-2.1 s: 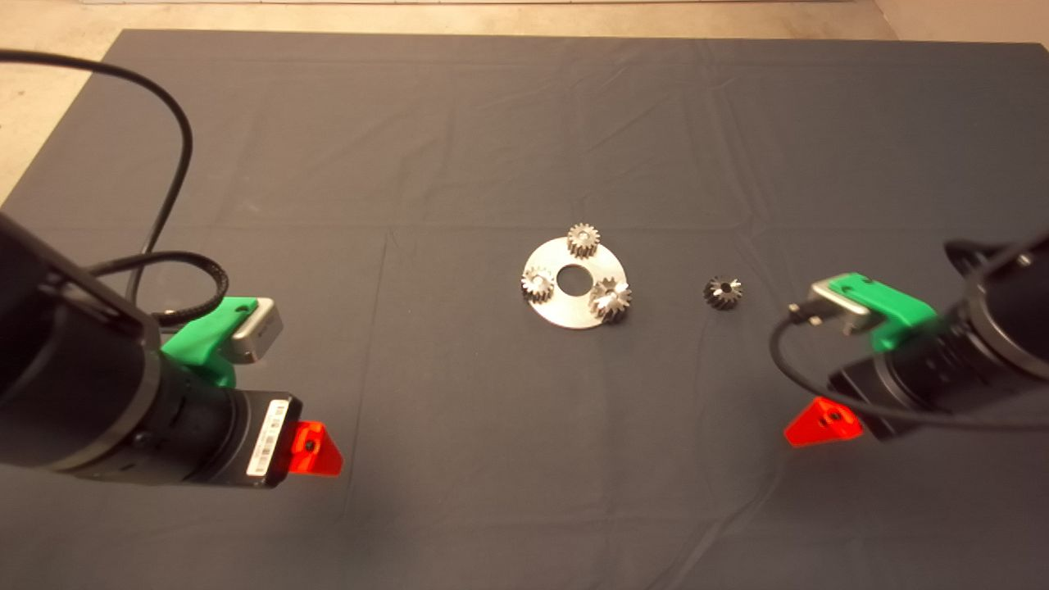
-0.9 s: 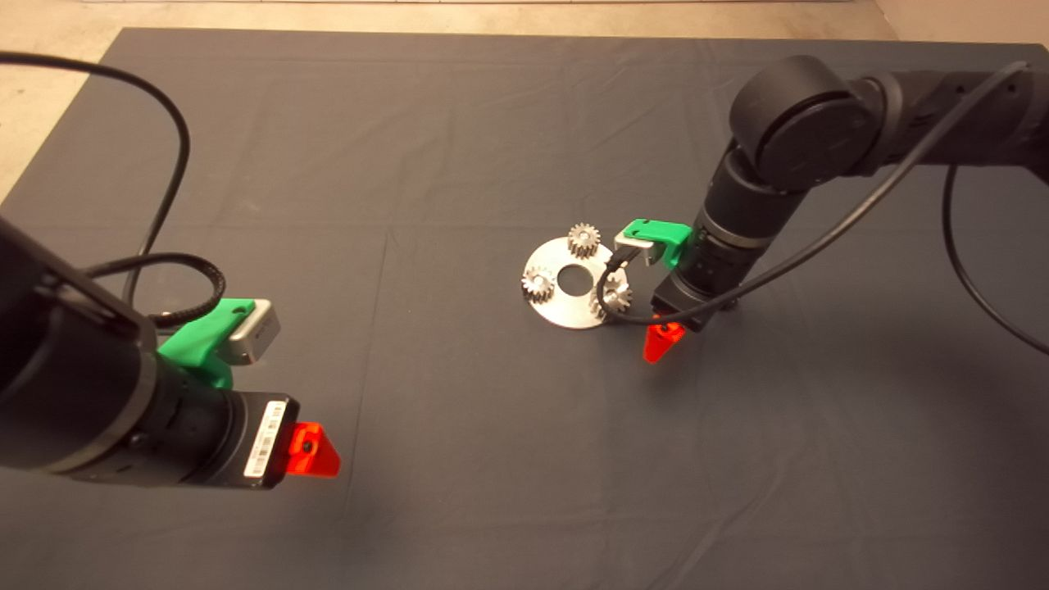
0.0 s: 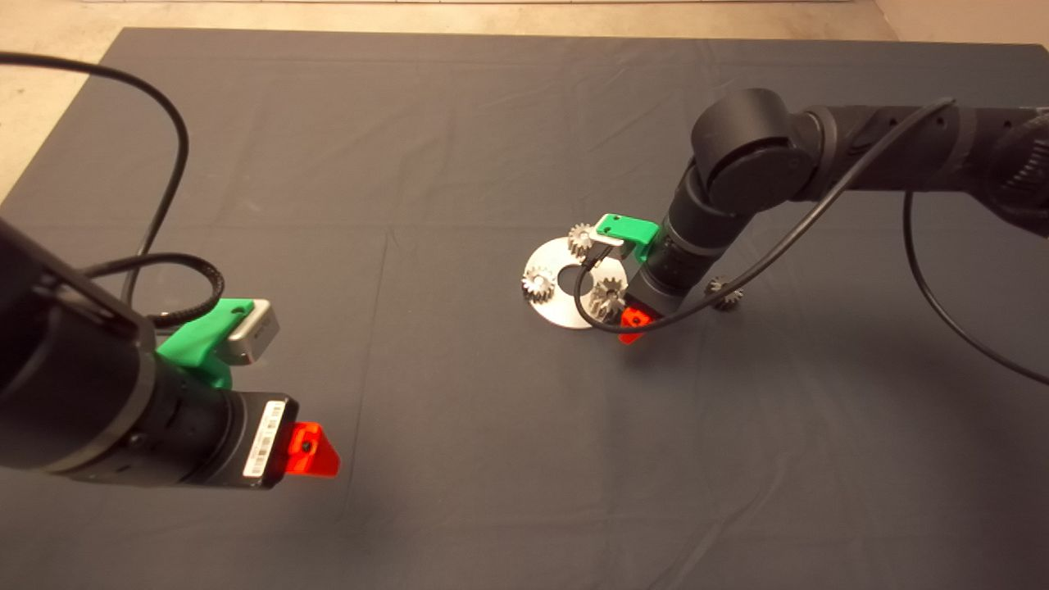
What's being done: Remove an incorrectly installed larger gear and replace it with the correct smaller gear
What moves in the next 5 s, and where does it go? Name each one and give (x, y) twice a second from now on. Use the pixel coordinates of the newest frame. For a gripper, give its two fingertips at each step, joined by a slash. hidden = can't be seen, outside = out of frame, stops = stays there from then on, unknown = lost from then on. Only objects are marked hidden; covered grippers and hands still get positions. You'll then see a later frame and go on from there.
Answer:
robot's right gripper: (627, 337)/(663, 286) (617, 340)/(653, 290) (608, 336)/(646, 289) (601, 336)/(639, 288) (601, 334)/(639, 287) (598, 327)/(634, 285) (587, 316)/(620, 278) stops

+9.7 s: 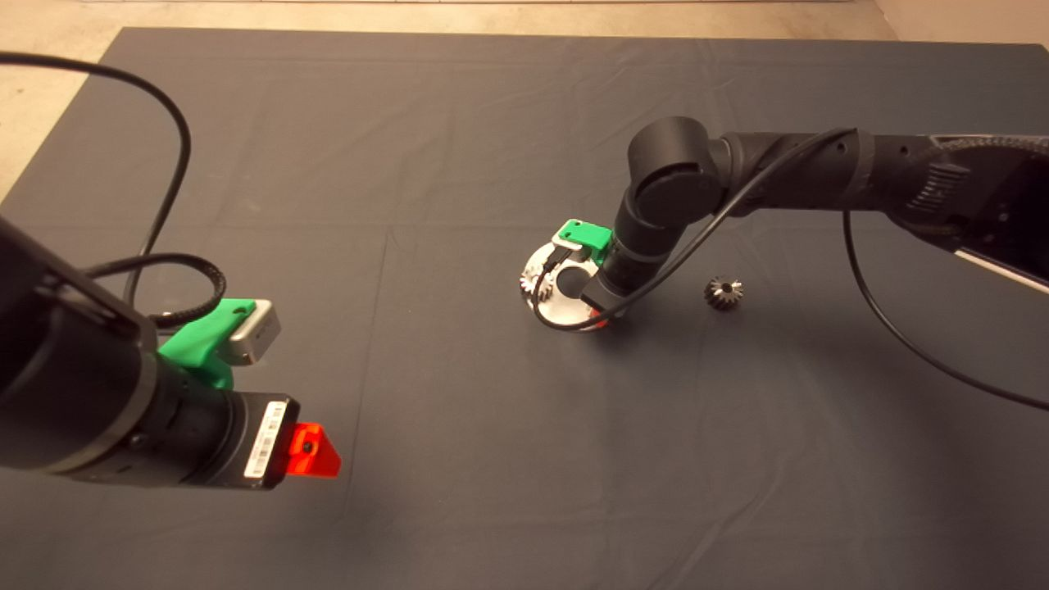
large silver gear: hidden hidden hidden hidden (672, 328) (721, 351) (737, 371) (742, 384) (741, 373) (741, 378) (741, 385)
robot's right gripper: (599, 322)/(618, 298) (600, 321)/(619, 297) (607, 304)/(626, 280) (649, 319)/(667, 293) (667, 352)/(685, 324) (719, 376)/(736, 347) (741, 400)/(759, 372) stops

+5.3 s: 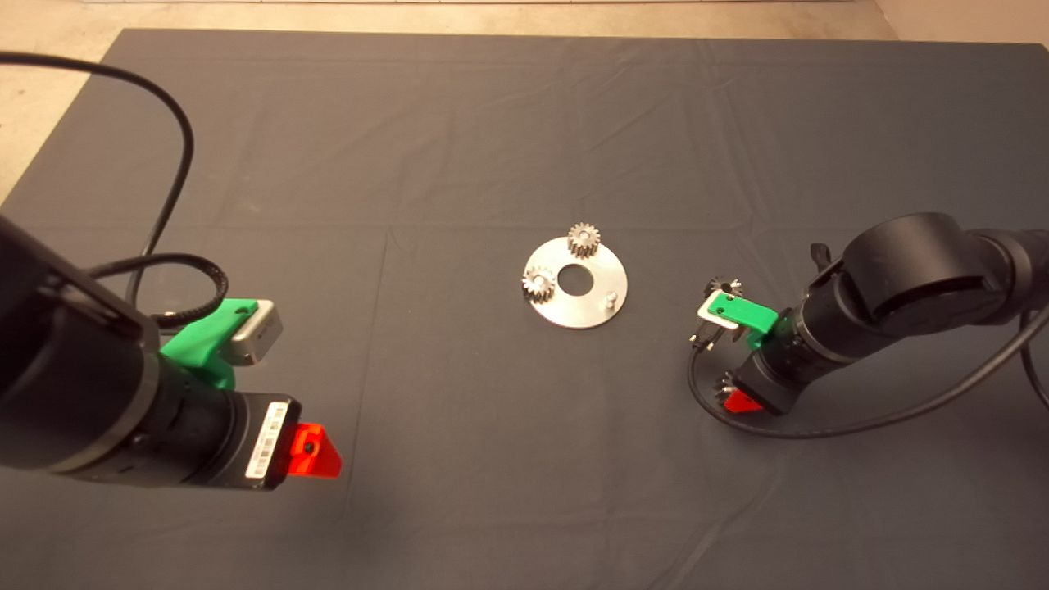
robot's right gripper: (732, 403)/(755, 371) (739, 385)/(768, 346) (755, 355)/(792, 310) (766, 323)/(817, 282) (765, 313)/(825, 277) (753, 300)/(818, 276) (734, 319)/(794, 296) (696, 301)/(755, 280) (714, 309)/(775, 286) (721, 321)/(783, 298) (720, 309)/(781, 291)

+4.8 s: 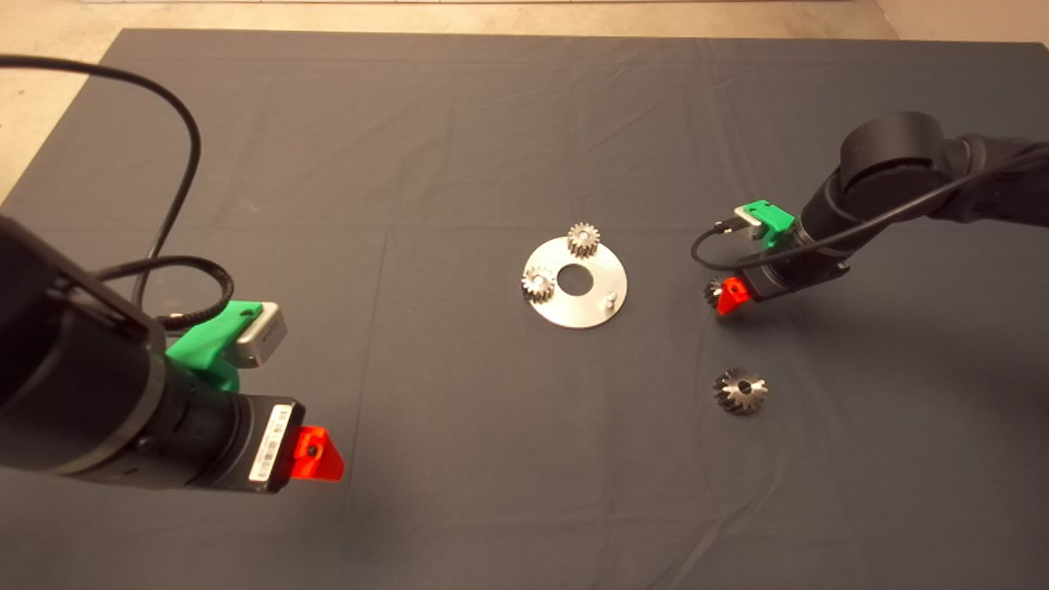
robot's right gripper: (726, 311)/(788, 292) (711, 300)/(772, 285) (703, 297)/(761, 282) (700, 300)/(758, 285) (698, 306)/(752, 291) (701, 307)/(749, 293) (706, 308)/(749, 294) (711, 308)/(747, 295) (711, 307)/(744, 294) stops

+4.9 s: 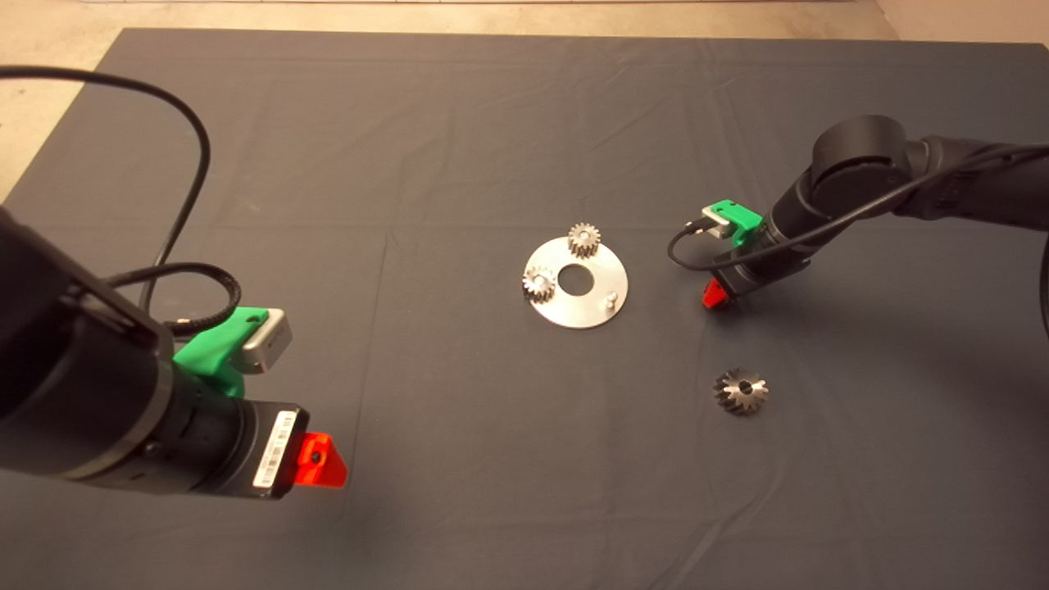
small silver gear: (723, 293) (723, 293) (723, 293) (724, 293) (718, 270) (703, 248) (664, 250) (630, 256) (622, 273) (618, 285) (616, 293)
robot's right gripper: (710, 302)/(740, 290) (712, 299)/(737, 289) (713, 298)/(735, 289) (712, 298)/(734, 289) (717, 284)/(739, 275) (689, 246)/(711, 233) (638, 259)/(660, 247) (617, 268)/(639, 255) (606, 292)/(627, 279) (606, 297)/(627, 284) (604, 305)/(625, 292)

